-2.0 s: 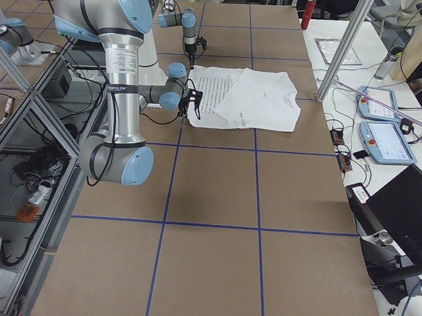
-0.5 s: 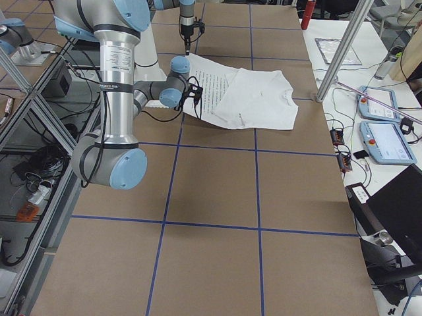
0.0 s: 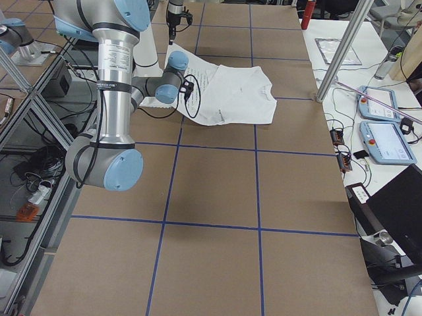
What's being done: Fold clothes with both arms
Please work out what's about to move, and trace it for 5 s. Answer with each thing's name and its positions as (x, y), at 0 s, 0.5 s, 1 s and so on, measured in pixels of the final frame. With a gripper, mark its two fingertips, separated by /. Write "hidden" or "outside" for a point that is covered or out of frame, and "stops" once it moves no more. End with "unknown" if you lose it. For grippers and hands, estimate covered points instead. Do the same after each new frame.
white printed T-shirt: (221, 92) (226, 92) (232, 92) (237, 92) (239, 91) (241, 91) (242, 92) stops
robot's left gripper: (171, 45)/(171, 45) (181, 43)/(181, 43) (203, 42)/(203, 43) (221, 39)/(221, 39) (236, 42)/(236, 42) (247, 50)/(248, 50) (252, 55)/(252, 55) stops
robot's right gripper: (165, 100)/(165, 101) (182, 98)/(182, 99) (209, 94)/(209, 95) (227, 90)/(226, 91) (242, 93)/(242, 93) (253, 99)/(253, 99) (257, 103)/(257, 103) (259, 103)/(259, 104) (258, 104)/(258, 105) (257, 104)/(257, 104) (260, 108)/(260, 108)

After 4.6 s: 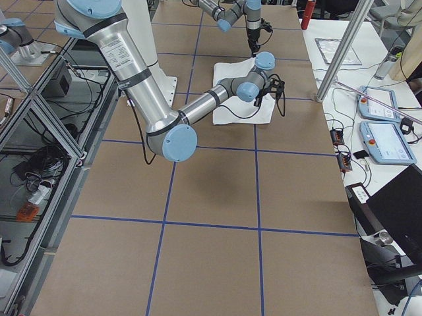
robot's left gripper: (253, 57)/(253, 57) (253, 57)/(253, 57) (251, 55)/(255, 58) (250, 51)/(256, 57) (249, 48)/(256, 54) stops
robot's right gripper: (258, 105)/(258, 105) (261, 107)/(261, 108) (261, 106)/(260, 110) (256, 100)/(252, 113) (234, 108)/(231, 122) (222, 115)/(218, 128) (217, 116)/(214, 127) (214, 118)/(214, 118) (213, 117)/(213, 117) (215, 116)/(213, 123) (216, 117)/(213, 127)

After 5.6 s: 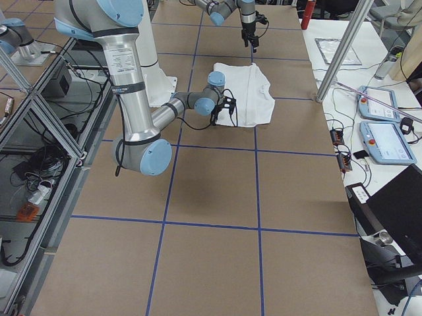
white printed T-shirt: (243, 95) (240, 100) (236, 104) (223, 109) (210, 115) (198, 120) (198, 120) (198, 120) (199, 120) (199, 119) (206, 115)
robot's left gripper: (247, 47)/(254, 53) (247, 47)/(254, 53) (246, 47)/(253, 53) (245, 48)/(253, 54) (244, 50)/(250, 56) (235, 55)/(241, 60) (211, 69)/(216, 76) (200, 78)/(205, 84) (201, 83)/(206, 88) (206, 86)/(206, 86) (213, 83)/(214, 83)
robot's right gripper: (215, 119)/(214, 125) (214, 119)/(214, 119) (207, 129)/(207, 129) (178, 132)/(178, 132) (151, 122)/(151, 123) (159, 107)/(157, 116) (194, 90)/(189, 105) (207, 86)/(202, 101) stops

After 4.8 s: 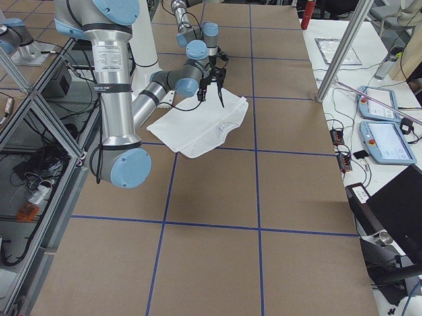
white printed T-shirt: (200, 118) (213, 112) (226, 105) (239, 100) (249, 98) stops
robot's left gripper: (209, 84)/(209, 85) (222, 79)/(222, 79) (244, 71)/(244, 71) (264, 73)/(265, 73) (278, 73)/(278, 73) (280, 68)/(284, 70) (274, 64)/(280, 67) (260, 55)/(265, 59) (247, 46)/(252, 49) (239, 44)/(244, 49) (238, 43)/(242, 48)
robot's right gripper: (208, 84)/(204, 100) (208, 85)/(204, 101) (209, 85)/(204, 100) (210, 83)/(206, 98) (210, 83)/(206, 99) (213, 84)/(209, 100) (216, 89)/(215, 103) (216, 85)/(220, 96) (212, 84)/(219, 92) (210, 88)/(217, 96) (206, 92)/(212, 98)

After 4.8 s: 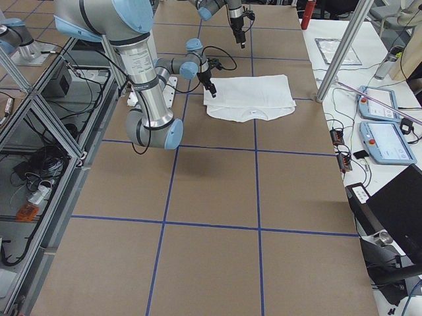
robot's left gripper: (238, 44)/(243, 48) (238, 43)/(242, 48) (237, 44)/(242, 49) (237, 44)/(242, 49) (237, 44)/(242, 49) (237, 44)/(242, 49) (238, 44)/(242, 49) (238, 45)/(242, 49) (232, 49)/(236, 53) (211, 66)/(216, 70) (204, 79)/(210, 84)
robot's right gripper: (207, 90)/(214, 97) (206, 95)/(210, 99) (206, 96)/(210, 100) (206, 98)/(210, 101) (211, 97)/(212, 97) (213, 102)/(214, 102) (210, 113)/(210, 114) (214, 106)/(219, 111) (227, 93)/(234, 102) (234, 89)/(240, 101) (235, 88)/(241, 100)

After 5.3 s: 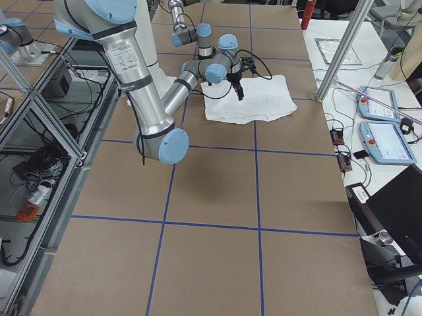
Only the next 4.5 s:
robot's left gripper: (204, 81)/(210, 86) (201, 82)/(206, 87) (201, 83)/(205, 88) (201, 85)/(204, 88) (203, 85)/(203, 85) (200, 77)/(200, 77) stops
robot's right gripper: (235, 88)/(240, 100) (235, 88)/(240, 99) (235, 88)/(240, 99) (235, 88)/(240, 100) (234, 89)/(239, 100) (222, 87)/(223, 100) (208, 93)/(204, 104) (206, 100)/(201, 111) (205, 105)/(200, 115) (205, 105)/(200, 115)

